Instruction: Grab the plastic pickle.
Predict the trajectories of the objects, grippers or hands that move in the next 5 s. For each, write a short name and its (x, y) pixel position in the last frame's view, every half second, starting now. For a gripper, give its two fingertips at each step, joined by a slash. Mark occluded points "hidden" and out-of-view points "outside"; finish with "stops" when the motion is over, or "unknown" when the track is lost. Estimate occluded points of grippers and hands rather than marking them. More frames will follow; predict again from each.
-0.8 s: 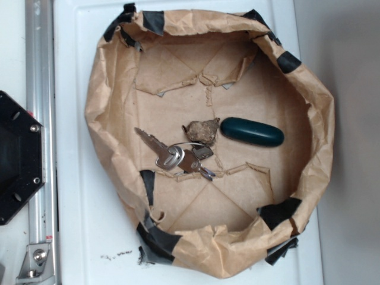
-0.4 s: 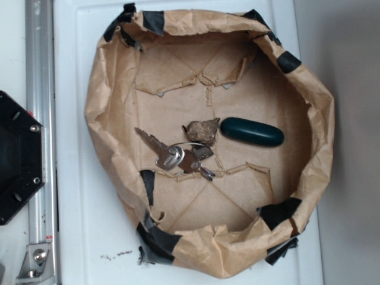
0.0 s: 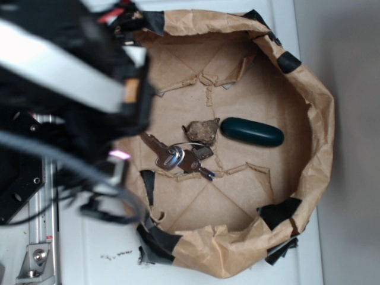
dark green plastic pickle: (252, 132) hidden hidden hidden (201, 100) (205, 94) (201, 89) (203, 85) (201, 80) (199, 77) (199, 77)
brown rock: (202, 131) (202, 131) (202, 131) hidden (191, 131) stops
black robot gripper: (113, 74)/(104, 163) (172, 85)/(165, 160) (231, 96)/(226, 157) (240, 99)/(235, 150) (221, 89)/(214, 121) (224, 80)/(221, 113) (222, 73)/(222, 105) (224, 68)/(226, 101) (221, 63)/(224, 96) (220, 60)/(223, 93) (220, 59)/(223, 92)

